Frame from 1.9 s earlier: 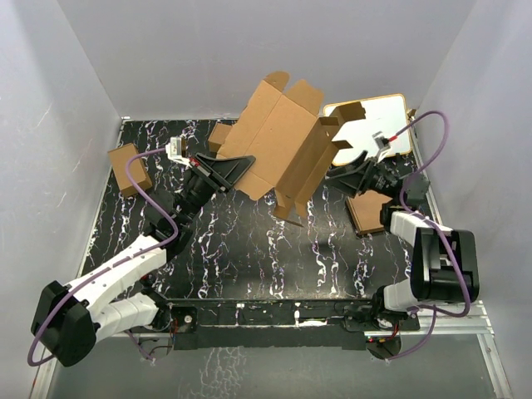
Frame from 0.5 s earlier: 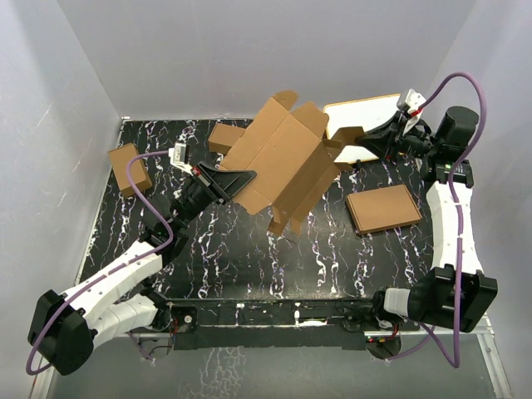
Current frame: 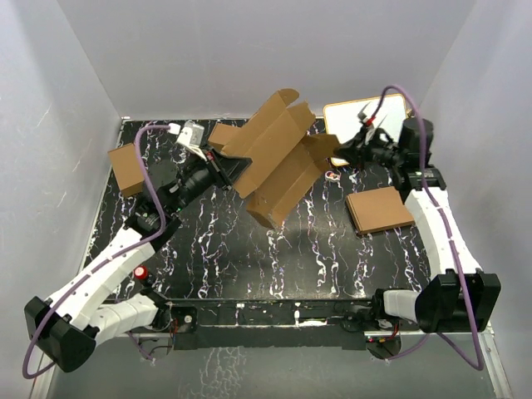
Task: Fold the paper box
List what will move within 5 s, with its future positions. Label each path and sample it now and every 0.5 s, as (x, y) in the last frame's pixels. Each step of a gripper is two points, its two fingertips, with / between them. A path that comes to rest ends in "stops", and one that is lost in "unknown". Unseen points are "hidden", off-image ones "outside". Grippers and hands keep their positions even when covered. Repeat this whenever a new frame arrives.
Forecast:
brown cardboard box with flaps: (278, 160) (276, 188) (273, 217) (272, 229) (273, 231) (273, 234) (271, 225) (268, 207) (268, 208) (268, 211) (268, 214)
robot's left gripper: (250, 158)/(251, 158) (250, 192)/(251, 193) (248, 206)/(248, 207) (248, 215)/(249, 217) (248, 217)/(249, 218) (248, 216)/(249, 218) (248, 216)/(249, 217) (250, 190)/(250, 192) (252, 207)/(253, 208) (250, 209)/(251, 210) (250, 214)/(251, 215)
robot's right gripper: (334, 150)/(334, 149) (321, 194)/(322, 193) (314, 208)/(315, 207) (313, 225)/(317, 215) (320, 200)/(331, 186) (316, 207)/(327, 201) (316, 209)/(317, 209) (309, 183)/(310, 182) (306, 199)/(307, 198) (305, 205)/(305, 204) (304, 210)/(305, 206)

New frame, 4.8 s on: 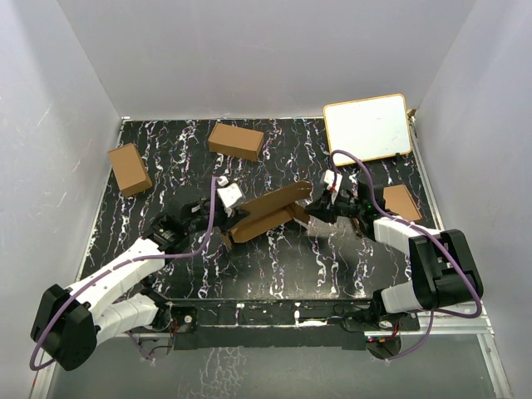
robot's right gripper: (304, 210)/(304, 208) (310, 208)/(312, 199) (320, 182)/(321, 178) (301, 197)/(302, 194) (300, 217)/(301, 210) (298, 207)/(301, 200) (296, 214)/(301, 206) (295, 219)/(300, 210) (291, 218)/(296, 211) (290, 216)/(294, 211) (292, 211)/(292, 210)

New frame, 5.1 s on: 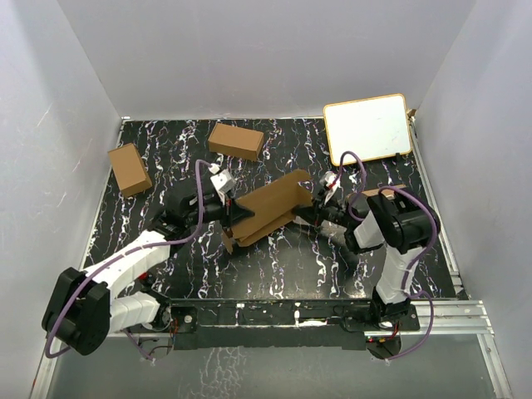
brown cardboard box with flaps: (269, 209) (268, 204) (275, 209) (285, 220) (285, 223) (283, 224) stops
robot's left gripper: (254, 211)/(255, 212) (239, 192)/(251, 203) (239, 196)/(252, 204) (240, 202)/(252, 207) (247, 209)/(253, 209) stops
robot's right gripper: (292, 209)/(293, 208) (292, 194)/(293, 193) (308, 207)/(308, 205) (318, 215)/(319, 214) (319, 217)/(319, 215) (314, 215)/(316, 213) stops

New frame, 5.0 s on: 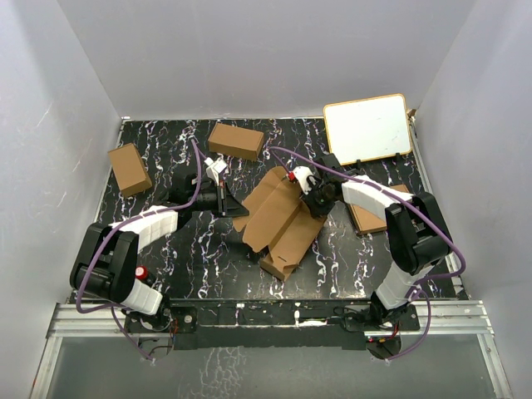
robot's left gripper: (248, 212)/(249, 212) (247, 214)/(248, 214) (244, 200)/(245, 201) (240, 196)/(241, 196) (255, 199)/(256, 200) (263, 201)/(263, 202) (264, 202)/(264, 203) (264, 201)/(264, 202) (231, 184)/(249, 203) (222, 232)/(240, 232) (234, 240)/(252, 235)
robot's right gripper: (313, 215)/(314, 214) (307, 217)/(316, 206) (314, 194)/(329, 174) (312, 199)/(320, 182) (310, 205)/(315, 185) (305, 208)/(308, 193) (305, 207)/(305, 202) (305, 206)/(305, 205) (311, 202)/(311, 201) stops

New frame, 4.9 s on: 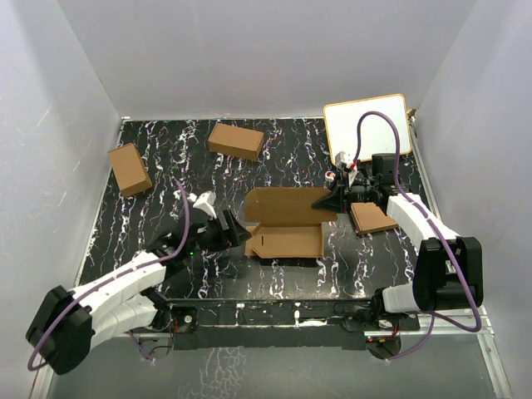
robot's left gripper: (232, 238)/(250, 234) (239, 241)/(243, 240) (246, 233)/(247, 233) (252, 232)/(255, 232) (247, 233)/(262, 235) (220, 216)/(230, 213) (222, 232)/(226, 231) (239, 234)/(243, 233) (248, 237)/(253, 237) (253, 242)/(261, 242) (256, 244)/(265, 243)

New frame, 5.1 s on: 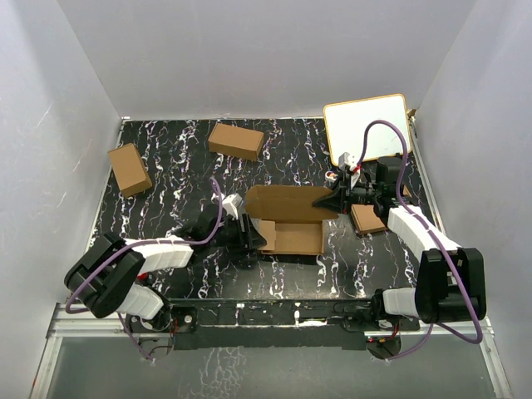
robot's left gripper: (256, 243)/(266, 242) (258, 238)/(268, 238) (259, 235)/(260, 235) (255, 233)/(259, 233) (252, 231)/(261, 231) (255, 229)/(260, 229) (253, 228)/(259, 228) (250, 218)/(269, 221) (223, 210)/(249, 219) (229, 209)/(250, 218) (226, 196)/(249, 206)

